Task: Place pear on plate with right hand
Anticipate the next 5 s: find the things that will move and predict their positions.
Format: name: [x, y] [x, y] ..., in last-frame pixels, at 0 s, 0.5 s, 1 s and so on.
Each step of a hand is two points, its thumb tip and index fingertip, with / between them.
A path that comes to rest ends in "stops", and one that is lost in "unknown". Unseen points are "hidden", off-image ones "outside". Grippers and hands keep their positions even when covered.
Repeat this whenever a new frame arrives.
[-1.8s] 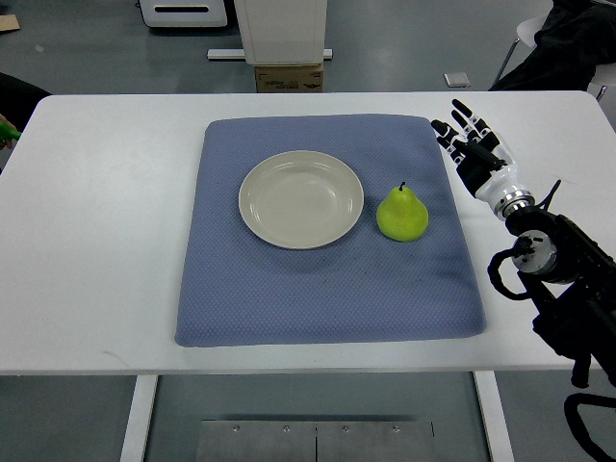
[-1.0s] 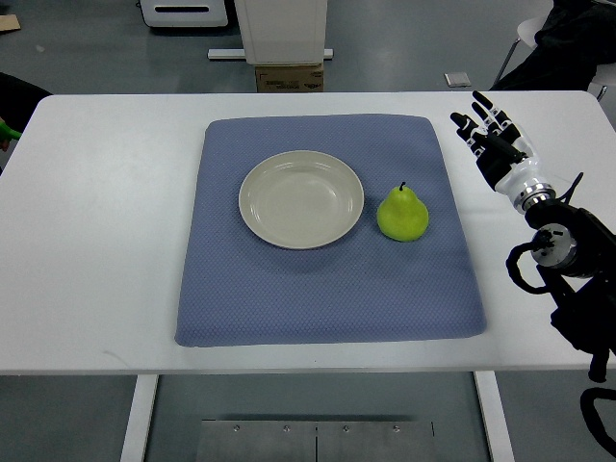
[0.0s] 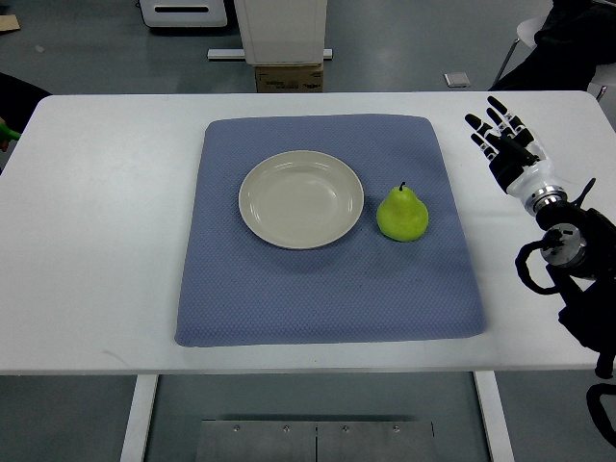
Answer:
right robot hand: [467, 117]/[489, 97] [457, 131]/[474, 98] [442, 152]/[453, 106] [421, 167]/[430, 117] [397, 187]/[403, 131] [390, 206]/[394, 150] [388, 217]/[390, 160] [386, 230]/[387, 174] [391, 213]/[393, 173] stops

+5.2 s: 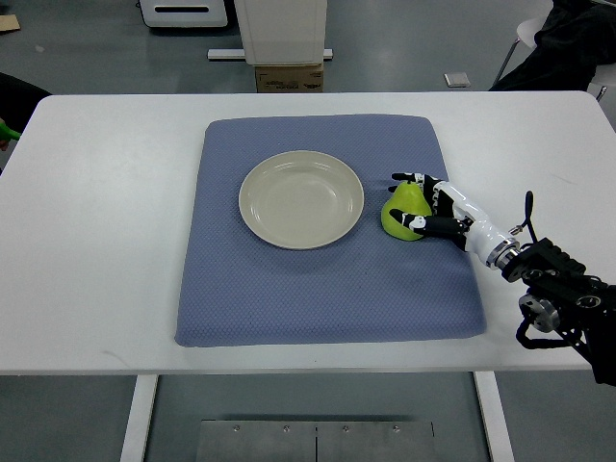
green pear: [406, 213] [408, 206] [376, 161] [345, 115] [309, 121] [308, 160] [317, 189] [323, 187] [322, 197] [319, 210] [319, 210]
right robot hand: [390, 212]/[393, 176] [387, 226]/[390, 181] [356, 183]/[359, 136] [324, 139]/[328, 90] [288, 146]/[289, 96] [288, 184]/[287, 136] [297, 212]/[295, 164] [302, 208]/[302, 162] [303, 213]/[304, 160] [308, 217]/[307, 155] [340, 195]/[343, 136]

